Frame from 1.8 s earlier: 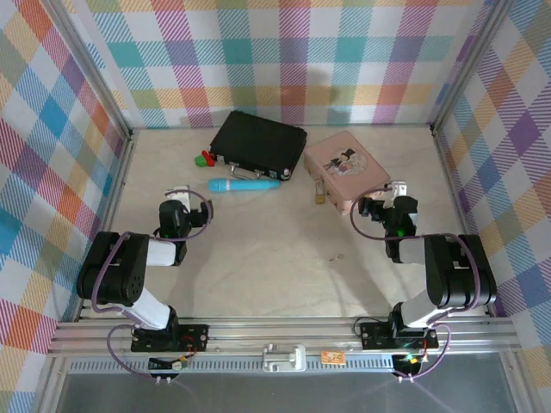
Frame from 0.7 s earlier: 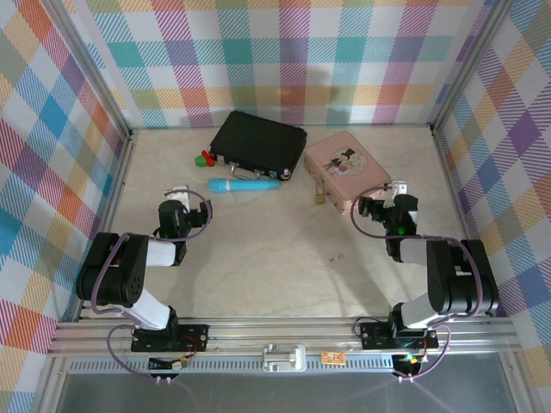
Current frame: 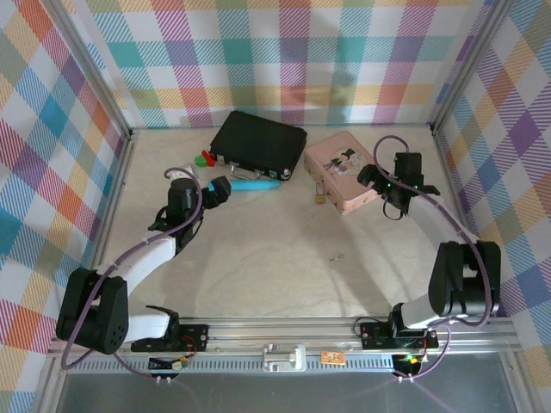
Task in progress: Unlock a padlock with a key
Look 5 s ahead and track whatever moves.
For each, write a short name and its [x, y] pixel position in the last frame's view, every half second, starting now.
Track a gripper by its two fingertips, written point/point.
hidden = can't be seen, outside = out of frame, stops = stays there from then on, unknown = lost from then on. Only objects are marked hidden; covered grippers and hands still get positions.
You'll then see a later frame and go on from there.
pink tin box: [346, 172] [346, 172] [353, 183] [360, 193] [343, 185] [322, 195] [298, 203] [269, 205] stops
brass padlock: [319, 194] [319, 194] [322, 205] [332, 212] [323, 213] [309, 228] [295, 240] [282, 240] stops
robot's left gripper: [196, 187]/[223, 179] [210, 197]/[236, 190] [214, 199]/[240, 192] [244, 191]/[269, 189] [240, 196]/[266, 194] [263, 189]/[286, 188] [257, 201]/[282, 199] [224, 209]/[252, 203] [208, 194]/[237, 189] [229, 200]/[256, 196] [229, 200]/[256, 196]
robot's right gripper: [369, 176]/[393, 191] [360, 180]/[378, 196] [378, 194]/[391, 202] [381, 194]/[406, 209] [374, 185]/[387, 192] [360, 193]/[370, 195] [327, 191]/[337, 192] [292, 186]/[306, 186] [324, 202]/[346, 202] [334, 248]/[345, 248] [333, 254]/[345, 253]

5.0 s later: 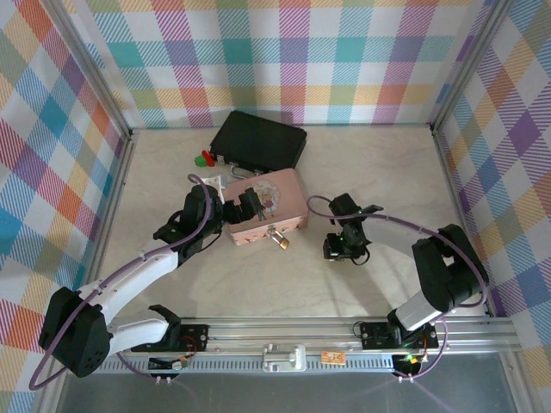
small silver key: [337, 257] hidden hidden [337, 257] hidden hidden hidden [294, 201] [292, 199] [292, 194] [292, 194]
robot's left gripper: [229, 200]/[256, 196] [233, 199]/[259, 195] [230, 196]/[256, 191] [230, 198]/[256, 194] [230, 198]/[256, 193] [230, 199]/[255, 194] [241, 206]/[261, 195] [275, 197]/[288, 190] [291, 192]/[292, 192] [288, 183]/[288, 183] [294, 182]/[294, 182]
robot's right gripper: [333, 255]/[345, 254] [339, 263]/[352, 263] [344, 262]/[351, 262] [337, 253]/[347, 251] [336, 253]/[346, 253] [339, 257]/[343, 257] [329, 231]/[329, 231] [310, 205]/[310, 205] [300, 199]/[300, 199] [303, 188]/[309, 187] [296, 194]/[300, 192]

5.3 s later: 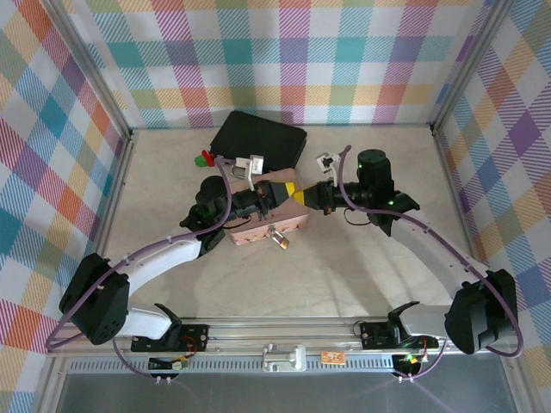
small silver key: [293, 194] [286, 183] [285, 183] [285, 183] [284, 183] [282, 182] [287, 181] [287, 181] [287, 181] [290, 186] [301, 199]
robot's left gripper: [295, 183]/[295, 183] [274, 179]/[284, 175] [279, 182]/[284, 176] [280, 180]/[282, 177] [278, 175]/[278, 175] [276, 173]/[277, 173] [283, 171]/[283, 171] [283, 171]/[283, 171] [282, 171]/[283, 171] [264, 167]/[279, 171] [249, 213]/[272, 211]
robot's right gripper: [298, 192]/[298, 192] [301, 193]/[301, 193] [294, 188]/[294, 188] [293, 184]/[294, 184] [293, 190]/[302, 180] [301, 176]/[308, 173] [293, 177]/[296, 175] [291, 178]/[292, 177] [291, 177]/[291, 177] [292, 181]/[292, 181] [314, 205]/[314, 205]

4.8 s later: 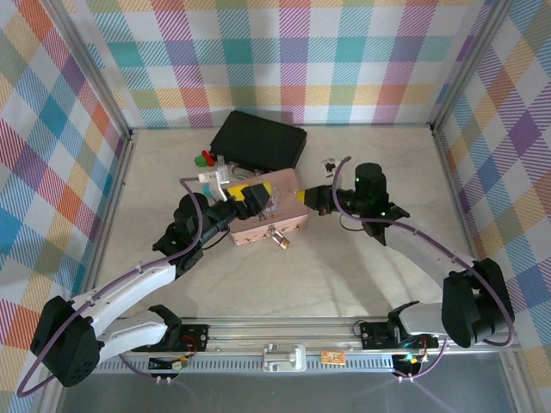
pink tin box: [265, 206] [265, 206] [265, 206] [264, 207] [263, 208] [266, 203] [272, 195] stops
brass padlock: [281, 239] [281, 239] [281, 239] hidden hidden hidden [291, 223] stops
small silver key: [294, 193] [310, 209] [321, 225] [318, 233] [315, 242] [311, 245] [307, 240] stops
robot's left gripper: [247, 183]/[267, 183] [258, 241]/[281, 239] [268, 244]/[289, 239] [277, 238]/[289, 234] [281, 237]/[284, 236] [288, 230]/[290, 229] [293, 225]/[295, 223] stops
robot's right gripper: [302, 191]/[302, 191] [328, 220]/[328, 220] [330, 222]/[330, 222] [329, 221]/[329, 221] [327, 231]/[327, 231] [317, 250]/[317, 250] [313, 239]/[313, 239] [312, 235]/[312, 235] stops

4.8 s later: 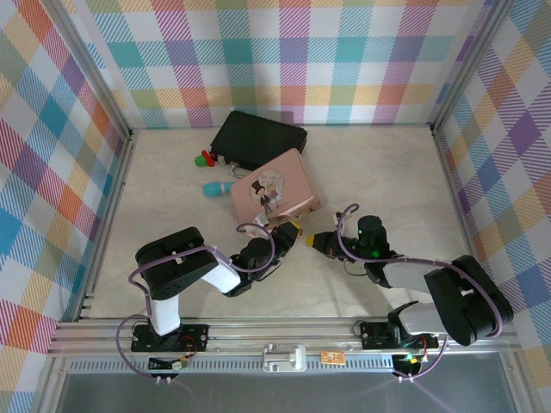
pink tin box: [275, 194] [276, 193] [278, 191] [284, 191] [291, 191] [294, 192] [296, 197] stops
brass padlock: [294, 222] [294, 222] [295, 221] [298, 222] hidden hidden hidden [313, 231] stops
small silver key: [305, 238] [306, 235] [307, 233] [310, 231] [319, 230] [331, 227] [333, 222] [326, 212] [320, 201] [319, 201] [310, 196]
robot's left gripper: [296, 224]/[297, 222] [296, 222]/[297, 221] [296, 221]/[298, 220] [304, 225]/[305, 223] [305, 222]/[306, 221] [312, 218]/[315, 217] [311, 225]/[322, 217] [300, 209]/[309, 200] [308, 205]/[314, 198] [314, 203]/[317, 199] [309, 196]/[310, 196]
robot's right gripper: [310, 238]/[310, 238] [310, 233]/[310, 233] [311, 232]/[311, 233] [314, 222]/[314, 222] [328, 227]/[328, 227] [338, 226]/[338, 226] [343, 223]/[343, 223] [333, 208]/[333, 208] [326, 197]/[326, 197] [325, 195]/[325, 195] [325, 194]/[329, 200]

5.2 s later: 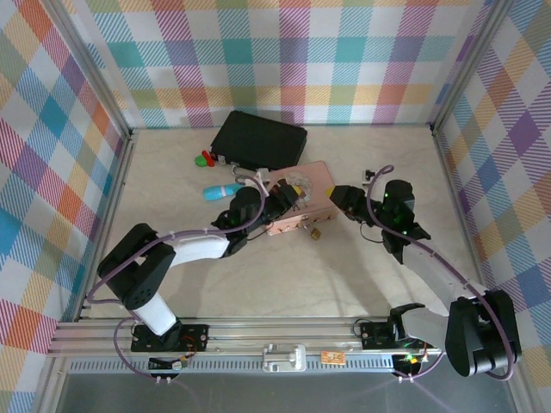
small silver key: [304, 193] [312, 197] [311, 211] [311, 211] [311, 211] [309, 208] [308, 208] [330, 210] [349, 212] [347, 212] [343, 223]
robot's left gripper: [299, 188]/[300, 188] [309, 192]/[309, 192] [308, 206]/[308, 206] [309, 207]/[309, 207] [309, 207]/[309, 207] [308, 205]/[309, 205] [281, 192]/[295, 194] [298, 234]/[315, 234] [309, 232]/[327, 229] [313, 223]/[322, 222] [312, 223]/[314, 222]
robot's right gripper: [329, 190]/[334, 194] [321, 200]/[324, 201] [320, 200]/[323, 199] [315, 204]/[316, 204] [313, 205]/[314, 205] [312, 204]/[312, 204] [316, 204]/[316, 204] [351, 208]/[351, 208] [359, 211]/[359, 211] [356, 211]/[356, 211] [354, 222]/[354, 222]

